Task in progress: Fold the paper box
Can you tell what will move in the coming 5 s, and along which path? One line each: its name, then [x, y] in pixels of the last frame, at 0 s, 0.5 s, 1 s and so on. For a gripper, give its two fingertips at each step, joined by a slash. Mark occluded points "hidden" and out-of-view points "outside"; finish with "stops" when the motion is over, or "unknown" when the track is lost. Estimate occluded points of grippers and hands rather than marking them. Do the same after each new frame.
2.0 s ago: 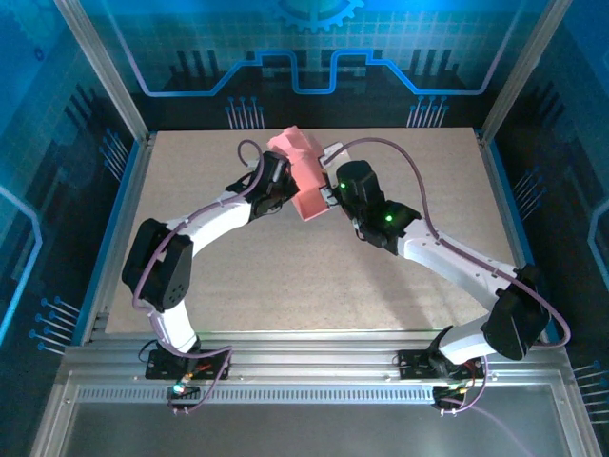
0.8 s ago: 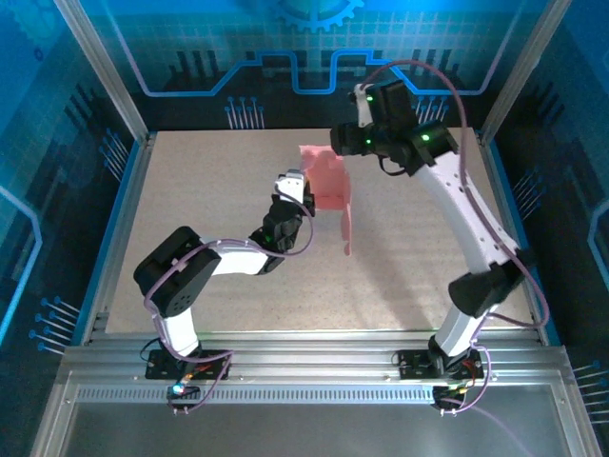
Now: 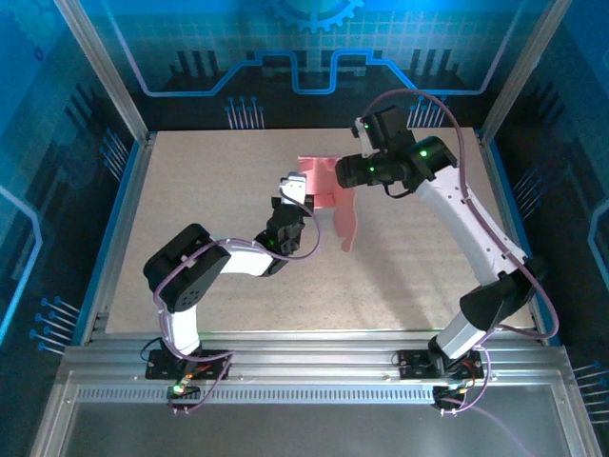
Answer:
pink paper box: [330, 192] [333, 193] [334, 193] [337, 204] [341, 208] [345, 210] [344, 210] [343, 211] [342, 215] stops
robot's left gripper: [296, 178]/[297, 178] [296, 180]/[296, 180] [283, 190]/[317, 197] [246, 204]/[276, 199] [265, 202]/[290, 192] [291, 198]/[308, 192] [290, 187]/[307, 180] [315, 167]/[330, 167] [317, 180]/[328, 181] [318, 189]/[329, 187] [317, 190]/[328, 188]
robot's right gripper: [343, 175]/[370, 170] [347, 184]/[352, 183] [351, 182]/[352, 182] [354, 197]/[354, 197] [359, 197]/[360, 197] [364, 200]/[365, 200] [363, 200]/[363, 200] [359, 202]/[361, 202] [352, 205]/[360, 203] [338, 206]/[362, 204] [340, 200]/[358, 201]

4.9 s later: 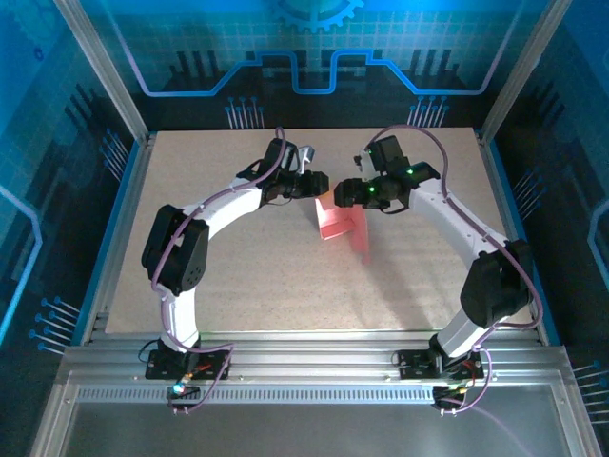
pink paper box: [343, 219] [341, 222] [344, 232] [349, 235] [350, 233] [345, 221] [339, 209] [334, 210] [332, 217] [334, 217] [337, 217]
robot's left gripper: [318, 189]/[328, 187] [316, 192]/[328, 190] [316, 204]/[329, 203] [311, 215]/[323, 214] [301, 213]/[315, 211] [290, 208]/[306, 205] [269, 209]/[290, 202] [249, 208]/[267, 198] [263, 214]/[277, 206] [283, 214]/[291, 208] [292, 223]/[301, 217]
robot's right gripper: [338, 200]/[360, 201] [343, 199]/[357, 200] [329, 195]/[349, 198] [327, 184]/[347, 191] [343, 193]/[368, 192] [364, 213]/[370, 211] [360, 195]/[360, 195] [353, 191]/[354, 191] [350, 196]/[350, 196] stops

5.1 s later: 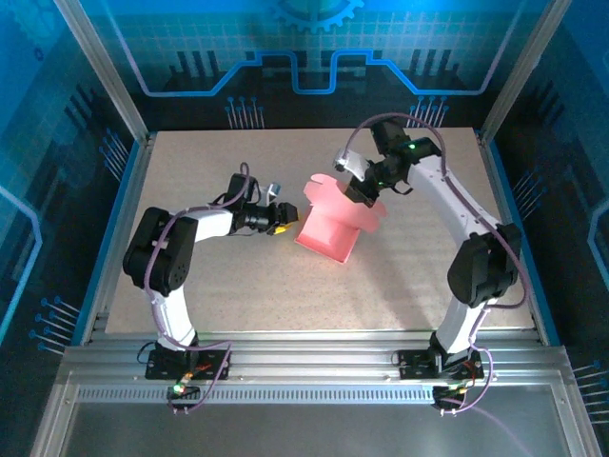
pink paper box: [338, 217] [334, 223] [331, 228] [331, 230] [331, 233] [330, 235] [330, 236] [330, 237] [330, 235] [322, 223] [309, 204]
robot's left gripper: [292, 225]/[301, 219] [287, 233]/[300, 227] [284, 233]/[302, 225] [286, 235]/[301, 229] [292, 241]/[304, 237] [292, 244]/[303, 242] [293, 248]/[303, 249] [296, 251]/[299, 252] [295, 249]/[296, 249] [294, 244]/[296, 244] [301, 217]/[302, 217]
robot's right gripper: [346, 196]/[346, 195] [337, 201]/[337, 200] [336, 205]/[336, 205] [336, 204]/[336, 204] [336, 205]/[336, 205] [336, 206]/[336, 206] [337, 206]/[337, 206] [337, 207]/[338, 207] [336, 206]/[339, 204] [344, 176]/[368, 166] [380, 188]/[402, 194]

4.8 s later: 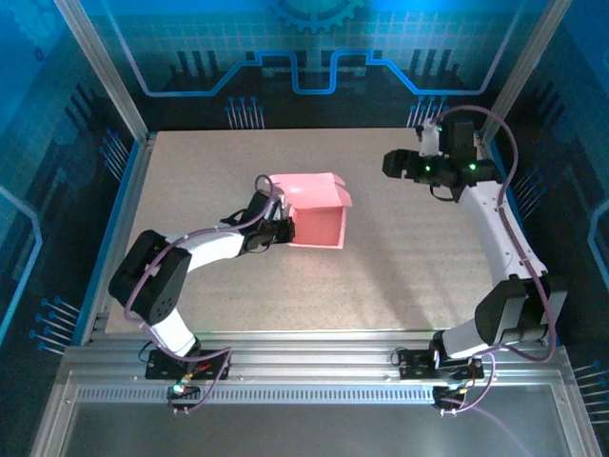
pink paper box: [311, 208] [307, 198] [303, 188] [300, 183] [300, 193] [300, 203] [300, 211] [301, 215] stops
robot's left gripper: [290, 231]/[292, 231] [314, 201]/[314, 201] [313, 199]/[314, 199] [310, 197]/[311, 197] [309, 198]/[310, 198] [289, 214]/[290, 214] [272, 239]/[279, 239] [260, 232]/[290, 231] [228, 206]/[256, 197] [229, 203]/[251, 187] [239, 203]/[260, 191]
robot's right gripper: [386, 164]/[411, 168] [349, 198]/[368, 201] [328, 195]/[343, 197] [320, 191]/[334, 195] [318, 192]/[331, 197] [365, 182]/[385, 189] [367, 190]/[389, 194] [361, 197]/[385, 198] [342, 207]/[364, 203] [326, 195]/[344, 188] [328, 203]/[338, 198]

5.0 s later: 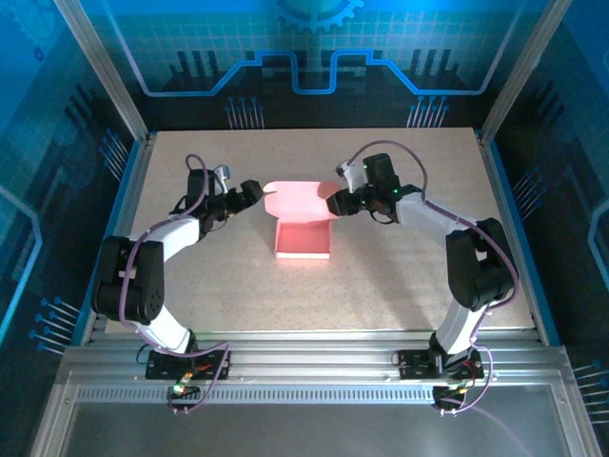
pink paper box: [303, 218] [303, 214] [300, 219] [301, 221] [304, 221] [306, 220] [307, 220] [309, 222] [311, 225] [317, 227] [324, 229]
robot's left gripper: [239, 202]/[260, 190] [239, 201]/[262, 194] [249, 198]/[271, 202] [262, 197]/[279, 204] [269, 205]/[273, 206] [275, 207]/[276, 207] [276, 213]/[276, 213] [281, 212]/[281, 212] [286, 216]/[286, 216] [289, 221]/[289, 221] [294, 221]/[294, 221]
robot's right gripper: [328, 203]/[338, 198] [333, 202]/[334, 202] [326, 197]/[326, 197] [331, 204]/[331, 204] [333, 203]/[333, 203] [333, 197]/[334, 197] [331, 205]/[331, 205] [334, 207]/[335, 206] [337, 208]/[337, 208] [339, 212]/[341, 212] [328, 213]/[346, 211]

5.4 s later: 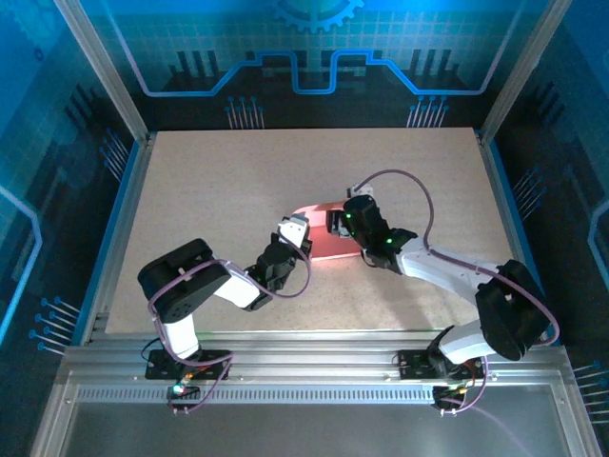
robot's left gripper: [304, 221]/[304, 221] [308, 222]/[309, 222] [308, 222]/[308, 222] [306, 211]/[306, 211] [306, 205]/[306, 205] [301, 207]/[301, 207] [296, 218]/[296, 218] [295, 226]/[295, 226] [300, 226]/[300, 226] stops
robot's right gripper: [334, 213]/[360, 212] [353, 212]/[384, 212] [388, 211]/[412, 217] [372, 230]/[382, 234] [353, 239]/[360, 242] [346, 238]/[352, 241] [345, 237]/[351, 240] [346, 237]/[355, 241] [352, 232]/[374, 232] [353, 231]/[376, 227] [347, 226]/[364, 220]

